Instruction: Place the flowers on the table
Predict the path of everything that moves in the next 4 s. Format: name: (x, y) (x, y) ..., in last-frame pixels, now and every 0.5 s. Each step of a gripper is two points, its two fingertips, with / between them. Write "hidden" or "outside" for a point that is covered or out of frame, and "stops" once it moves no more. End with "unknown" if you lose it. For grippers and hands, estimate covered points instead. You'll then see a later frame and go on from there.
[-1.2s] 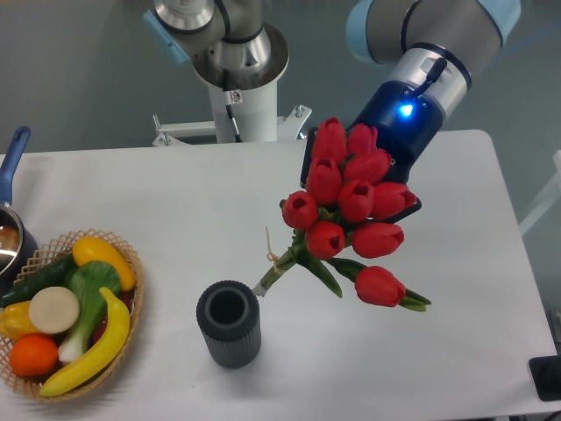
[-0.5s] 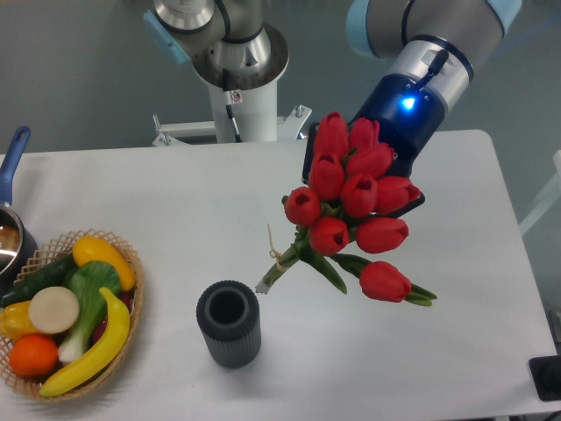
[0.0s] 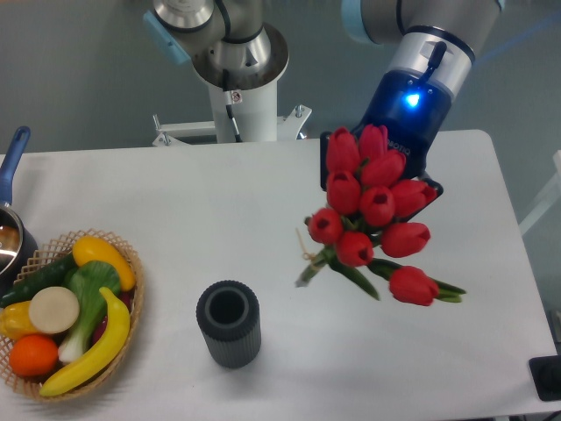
red tulip bouquet: (376, 216) (409, 220) (426, 233) (432, 248) (430, 264) (427, 275) (421, 283) (416, 285) (416, 285)
gripper: (353, 247)/(323, 232) (405, 234)/(376, 230) (427, 225)/(402, 225) (434, 229)/(413, 230) (439, 248)/(419, 248) (433, 265)/(413, 264) (438, 270)/(411, 269) (459, 266)/(408, 262) (501, 230)/(448, 223)

